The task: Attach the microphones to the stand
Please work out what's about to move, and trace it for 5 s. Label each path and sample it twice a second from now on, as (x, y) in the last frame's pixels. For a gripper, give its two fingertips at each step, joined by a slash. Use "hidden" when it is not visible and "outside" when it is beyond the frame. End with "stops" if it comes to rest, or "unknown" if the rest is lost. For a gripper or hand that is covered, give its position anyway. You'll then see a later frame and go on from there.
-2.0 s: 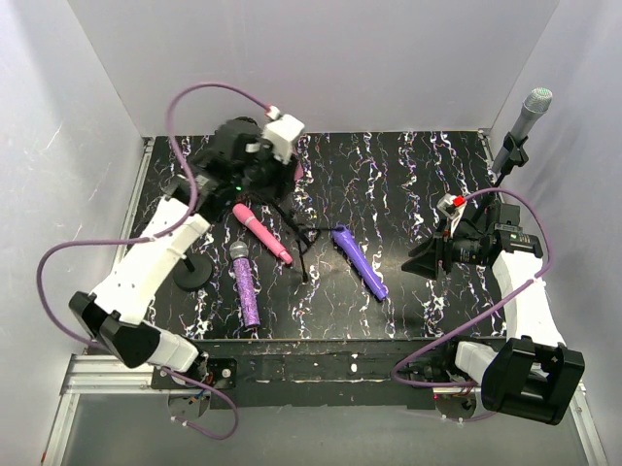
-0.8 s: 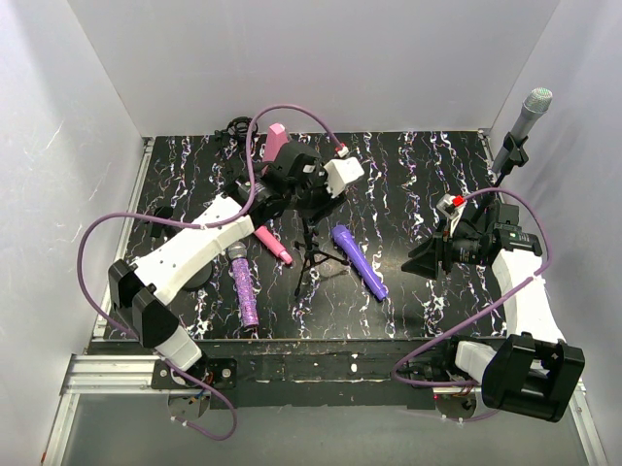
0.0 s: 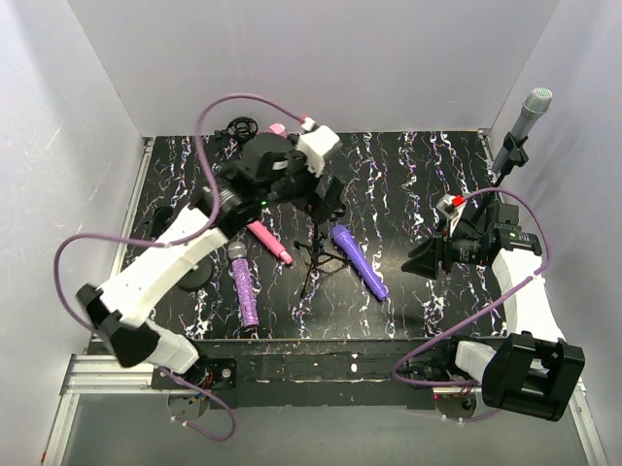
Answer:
pink microphone: (261, 233) (261, 233) (262, 233) (263, 234) (258, 227) (257, 207) (282, 178) (330, 142) (382, 137) (411, 141) (415, 145)
robot's left gripper: (312, 175)/(341, 202) (262, 204)/(296, 200) (256, 238)/(282, 229) (255, 242)/(269, 236) (252, 240)/(262, 235) (249, 210)/(259, 204) (274, 184)/(284, 185) (312, 137)/(318, 147) (377, 147)/(381, 158) (404, 149)/(409, 160) (410, 152)/(417, 162)
robot's right gripper: (401, 266)/(408, 254) (403, 265)/(410, 254) (403, 266)/(411, 254) (403, 266)/(411, 254) (404, 265)/(412, 254) (405, 266)/(413, 255) (408, 262)/(416, 249) (422, 209)/(430, 186) (419, 183)/(422, 164) (408, 156)/(411, 142) (392, 142)/(395, 133)

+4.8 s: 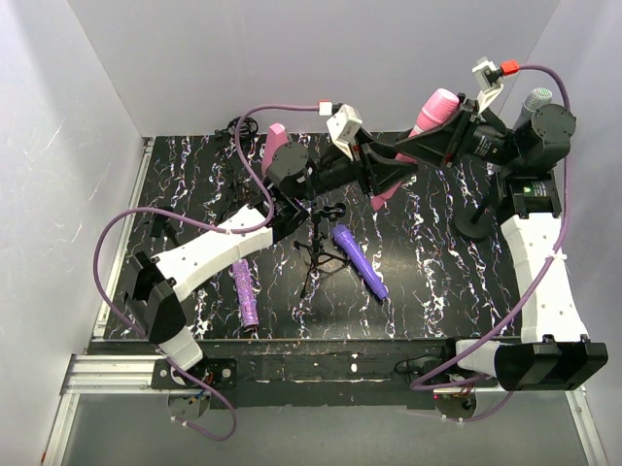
pink microphone: (418, 146) (408, 143) (367, 139) (361, 153) (355, 165) (352, 169) (340, 168) (329, 168) (347, 171) (357, 172) (350, 125)
black tripod stand with clip: (318, 245) (318, 245) (318, 245) (318, 245) (318, 245) (317, 245) (315, 244) (312, 244) (316, 244) (318, 245) (317, 211)
robot's left gripper: (411, 153)/(417, 163) (373, 155)/(396, 185) (291, 215)/(318, 245) (284, 230)/(313, 254) (297, 225)/(324, 242) (301, 223)/(326, 239) (299, 221)/(325, 238) (298, 218)/(325, 237) (297, 212)/(323, 229) (308, 221)/(324, 235) (314, 221)/(316, 223)
robot's right gripper: (394, 143)/(397, 135) (387, 143)/(388, 132) (346, 142)/(348, 131) (332, 157)/(335, 148) (337, 174)/(340, 162) (332, 188)/(335, 177) (330, 191)/(334, 180) (327, 202)/(331, 183) (339, 226)/(342, 207) (361, 240)/(363, 221) (375, 272)/(376, 246)

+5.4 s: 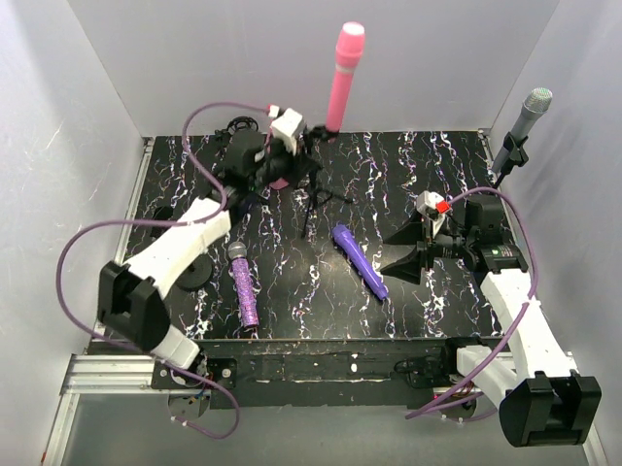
pink microphone: (343, 80) (362, 70) (380, 74) (395, 78) stops
black tripod stand with clip: (316, 178) (333, 163) (346, 160) (357, 157) stops
black tripod stand with ring shock mount: (239, 167) (239, 167) (239, 167) (239, 167) (239, 167) (239, 167) (239, 167) (242, 166) (239, 164) (249, 156) (260, 148)
robot's left gripper: (315, 160)/(317, 162) (354, 138)/(356, 139) (354, 140)/(359, 144) (337, 152)/(358, 164) (302, 143)/(331, 160) (251, 173)/(287, 178) (230, 156)/(255, 149) (224, 176)/(241, 171) (220, 178)/(229, 175) (216, 166)/(225, 163) (234, 149)/(243, 147)
robot's right gripper: (380, 269)/(383, 241) (384, 270)/(388, 243) (384, 270)/(389, 243) (386, 268)/(391, 241) (392, 262)/(400, 235) stops

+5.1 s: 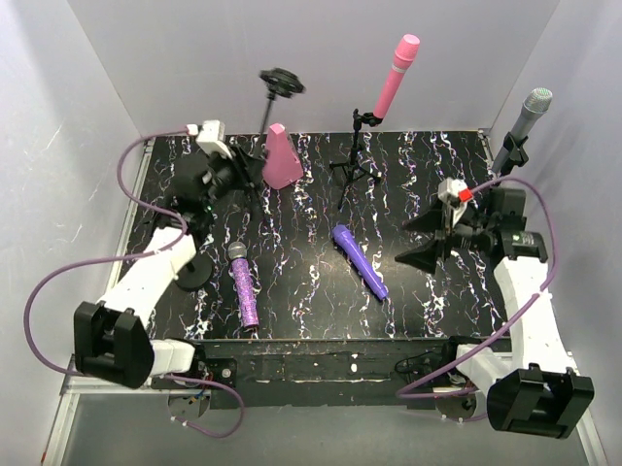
black tripod stand with ring shock mount: (263, 146) (338, 194) (355, 200) (358, 209) (369, 215) (396, 195) (408, 195) (410, 208) (412, 214) stops
robot's left gripper: (257, 160)/(266, 160) (326, 202)/(334, 208) (350, 210)/(358, 214) (358, 212)/(361, 214) (368, 220)/(371, 222) (307, 203)/(337, 218) (284, 244)/(317, 255) (273, 251)/(306, 261) (259, 266)/(293, 272) (256, 273)/(292, 275) (231, 271)/(267, 270)
robot's right gripper: (395, 255)/(400, 227) (396, 207)/(403, 188) (360, 187)/(365, 175) (361, 185)/(363, 179) (358, 185)/(358, 184) (398, 165)/(399, 165) (409, 170)/(409, 170) (416, 181)/(420, 178) (419, 195)/(439, 185) (419, 227)/(440, 216) (411, 257)/(428, 240)

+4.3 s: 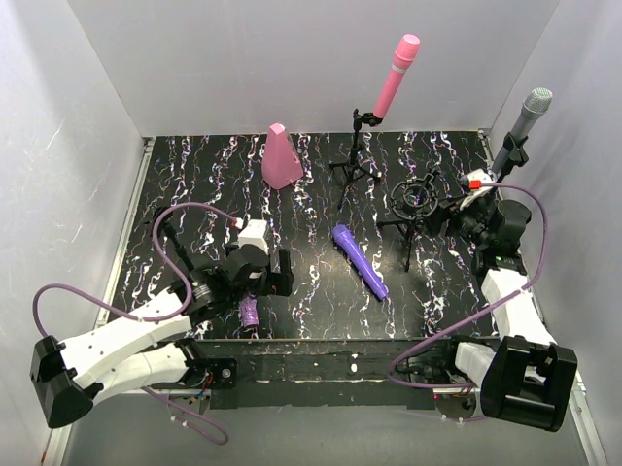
glittery purple microphone with silver head: (244, 283) (244, 283) (244, 283) (246, 281) (278, 235) (342, 179) (418, 138) (433, 141) (427, 157) (420, 175) (417, 190)
robot's left gripper: (258, 272)/(293, 276) (243, 273)/(281, 275) (221, 271)/(255, 267) (237, 277)/(250, 276) (271, 244)/(283, 245) (369, 146)/(377, 159) (429, 122)/(437, 136) (441, 129)/(448, 143) (434, 144)/(441, 158) (426, 160)/(431, 176) (419, 158)/(432, 187)
robot's right gripper: (418, 210)/(439, 199) (414, 248)/(434, 231) (411, 262)/(427, 245) (411, 262)/(427, 245) (416, 265)/(430, 242) (422, 248)/(436, 218) (423, 231)/(436, 203) (430, 210)/(449, 189) (435, 208)/(455, 192) (434, 212)/(453, 198) (433, 215)/(452, 201)

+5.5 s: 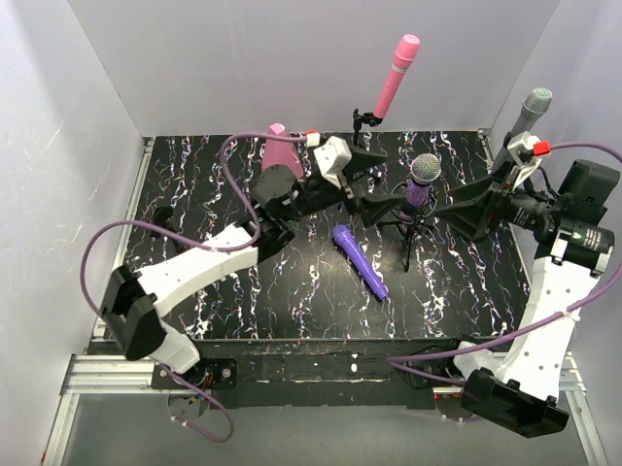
robot's left gripper: (387, 159)/(406, 196) (334, 202)/(358, 231) (319, 211)/(346, 237) (314, 219)/(341, 243) (307, 233)/(335, 254) (289, 243)/(320, 258) (284, 251)/(316, 265) (281, 252)/(313, 266) (281, 252)/(313, 266) (290, 249)/(321, 262) (334, 234)/(362, 247)
robot's right gripper: (435, 209)/(448, 191) (438, 161)/(438, 161) (425, 156)/(425, 156) (422, 172)/(422, 172) (433, 168)/(436, 165) (423, 219)/(428, 202) (410, 265)/(422, 247) (408, 270)/(421, 254) (409, 270)/(423, 255) (419, 265)/(439, 254) (412, 257)/(431, 247)

